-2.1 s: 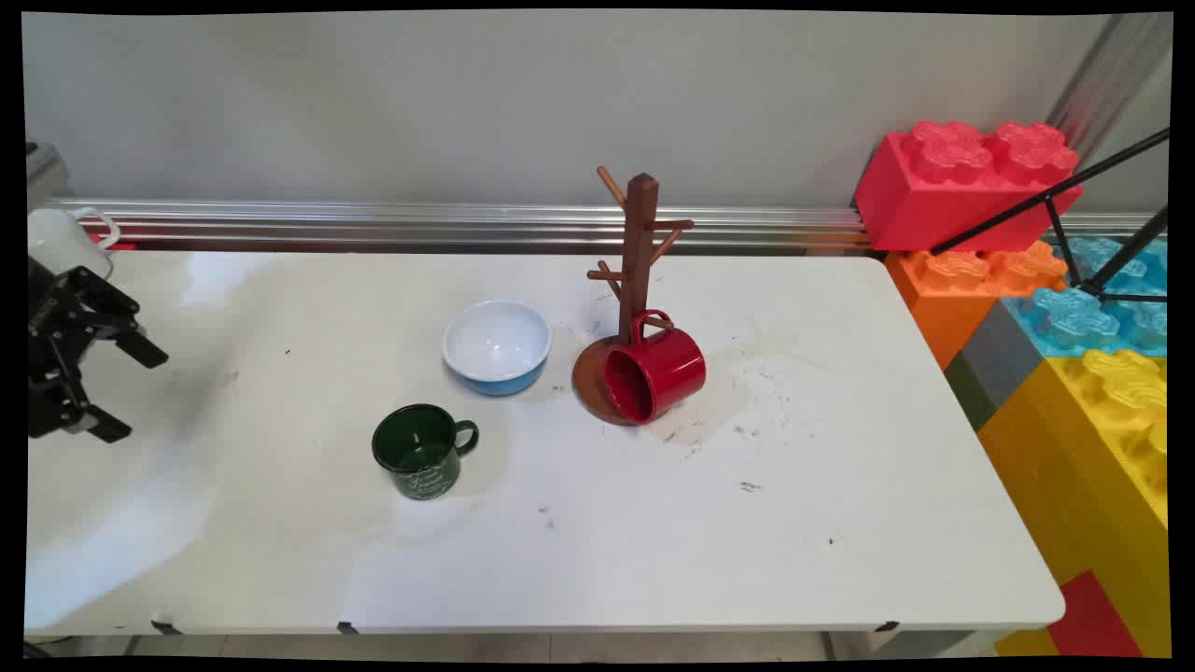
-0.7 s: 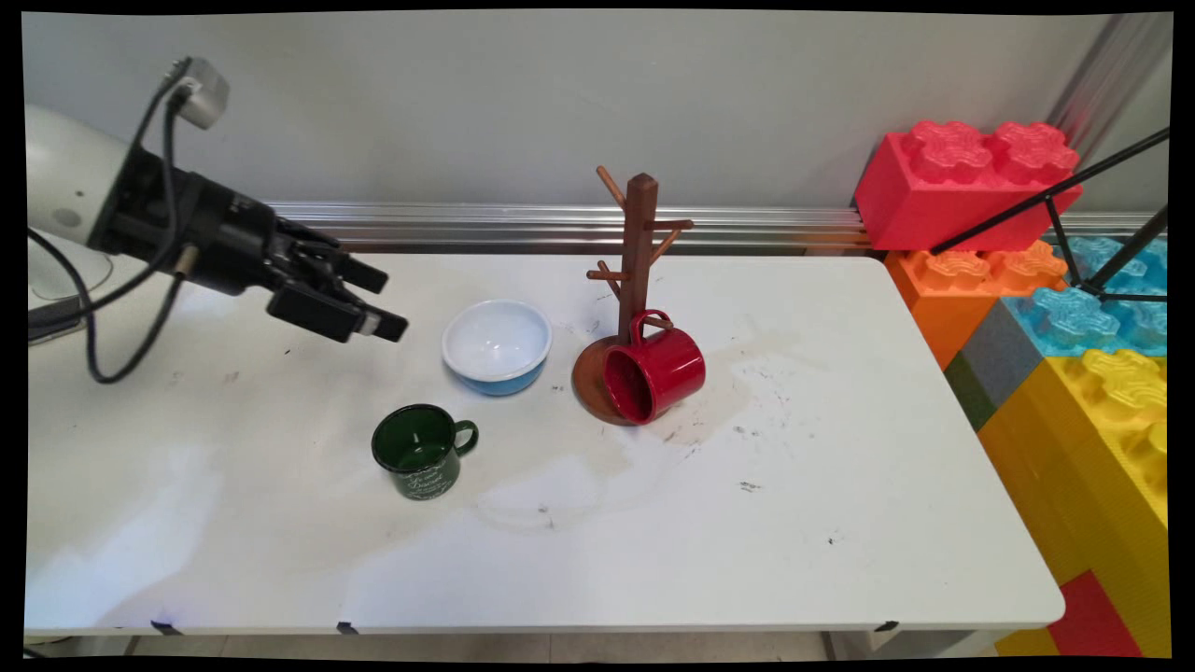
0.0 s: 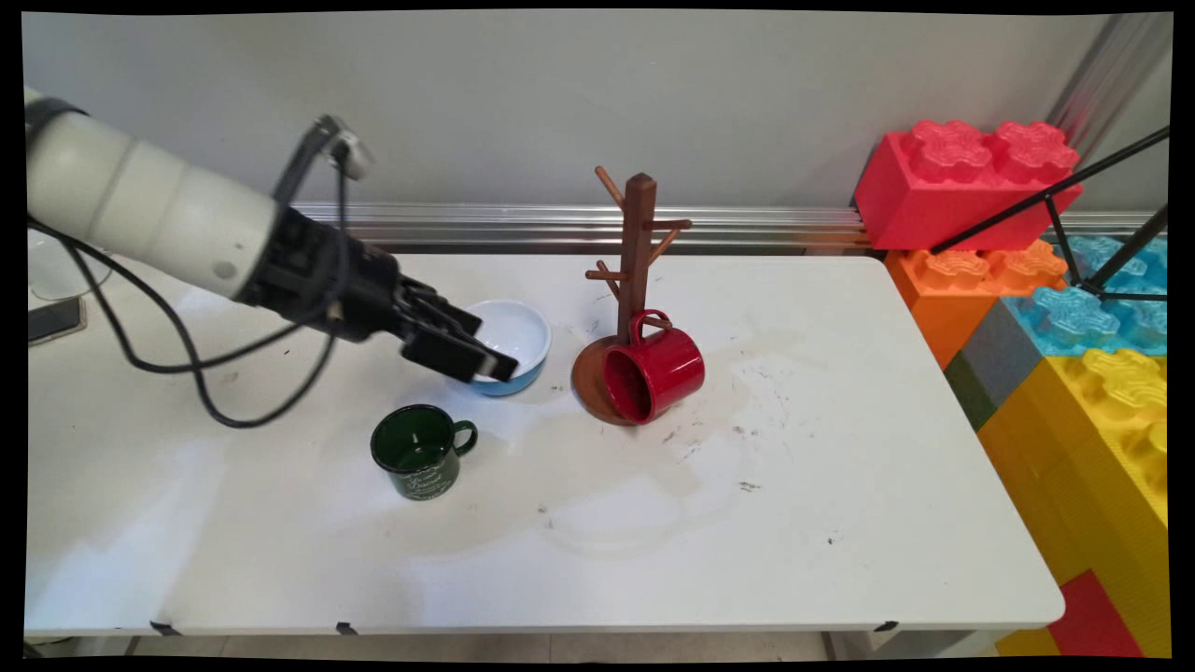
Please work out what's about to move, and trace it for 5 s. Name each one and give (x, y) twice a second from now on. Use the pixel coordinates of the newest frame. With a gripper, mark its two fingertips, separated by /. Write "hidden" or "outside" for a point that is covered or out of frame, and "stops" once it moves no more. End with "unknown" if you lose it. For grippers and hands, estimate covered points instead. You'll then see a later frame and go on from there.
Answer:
robot gripper: (510, 371)/(476, 329) (569, 398)/(530, 357) (607, 413)/(568, 377) (630, 418)/(595, 383) (655, 418)/(620, 385) (674, 415)/(637, 380) (687, 409)/(650, 373) (697, 403)/(657, 371) (696, 399)/(660, 371) (685, 395)/(662, 376) (675, 390)/(664, 381)

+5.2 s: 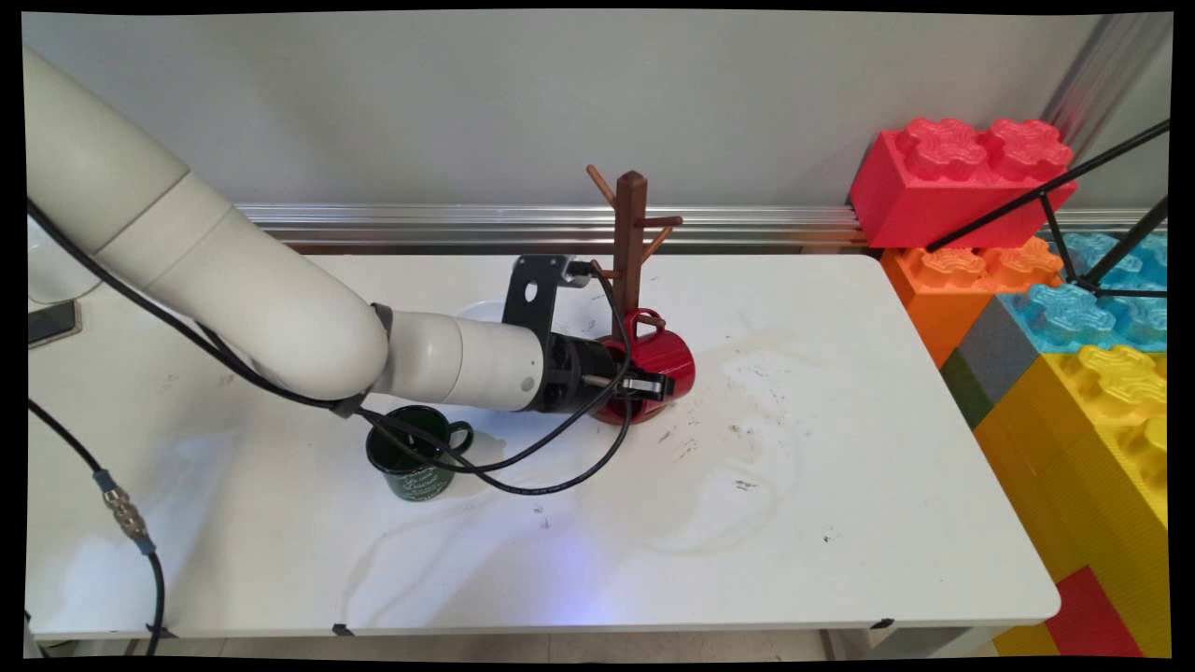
red mug: (644, 371) (645, 368) (647, 364) (656, 367) (674, 366) (689, 374) (694, 388) (688, 399) (673, 402) (651, 404) (620, 404)
robot gripper: (670, 388)/(665, 383) (670, 382)/(664, 376) (671, 378)/(666, 372) (679, 381)/(674, 375) (697, 379)/(691, 373) (711, 389)/(705, 383) (717, 404)/(711, 399) (711, 418)/(705, 412) (696, 425)/(691, 417) (674, 427)/(669, 419) (643, 429)/(639, 422)

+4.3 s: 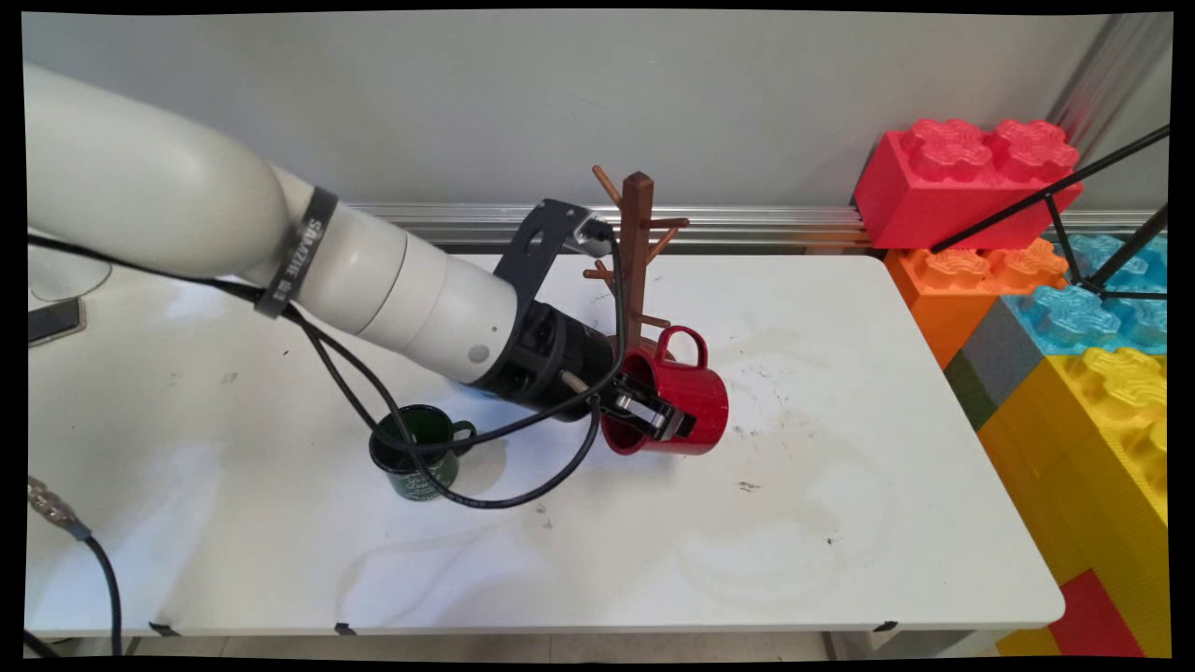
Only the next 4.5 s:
red mug: (665, 403) (634, 404) (604, 405) (568, 411) (543, 429) (531, 444) (527, 455) (531, 461) (541, 460) (541, 457)
robot gripper: (689, 426)/(683, 418) (658, 428)/(653, 420) (627, 430)/(623, 423) (589, 441)/(585, 432) (561, 468)/(558, 459) (550, 487)/(547, 478) (548, 499)/(544, 490) (557, 506)/(553, 497) (576, 515)/(559, 490) (592, 536)/(538, 467)

